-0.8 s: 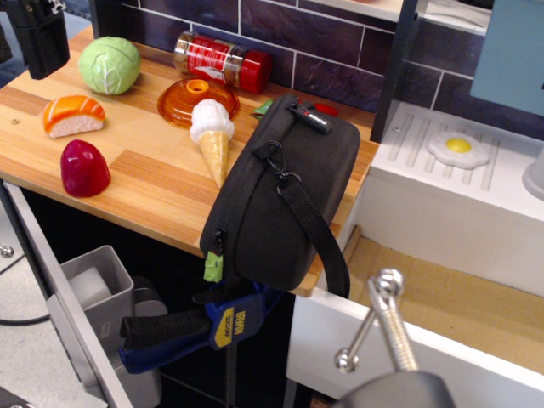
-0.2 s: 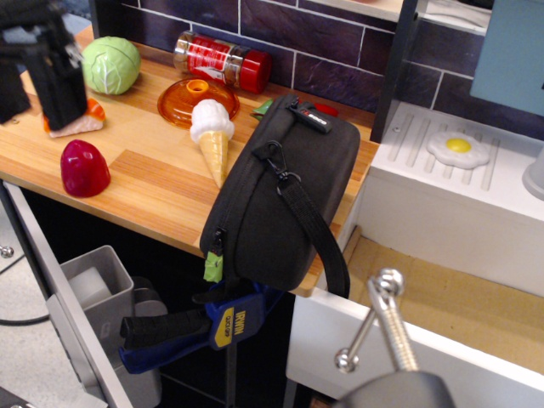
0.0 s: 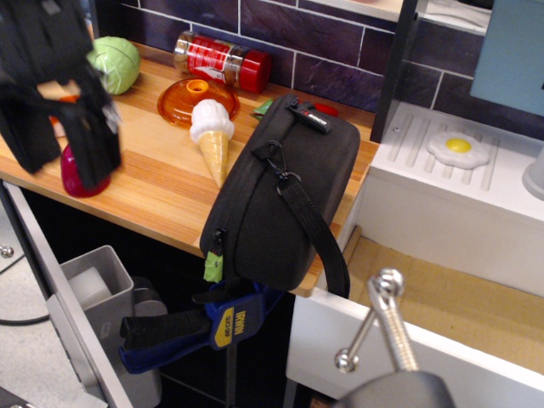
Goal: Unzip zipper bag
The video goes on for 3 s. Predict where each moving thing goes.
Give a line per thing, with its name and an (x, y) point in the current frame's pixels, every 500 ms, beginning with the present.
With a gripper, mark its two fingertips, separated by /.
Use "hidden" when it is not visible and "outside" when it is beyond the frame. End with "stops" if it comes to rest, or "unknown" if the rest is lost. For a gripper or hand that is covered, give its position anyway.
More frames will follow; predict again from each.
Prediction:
green-taped zipper pull: (214, 263) hidden hidden (214, 263) (215, 263) (221, 263) (238, 227)
black robot gripper: (33, 171)/(91, 184) (104, 241)/(166, 258) (154, 284)/(220, 305) (173, 283)/(239, 308) (187, 275)/(238, 294) (201, 264)/(231, 275) (224, 218)/(239, 223)

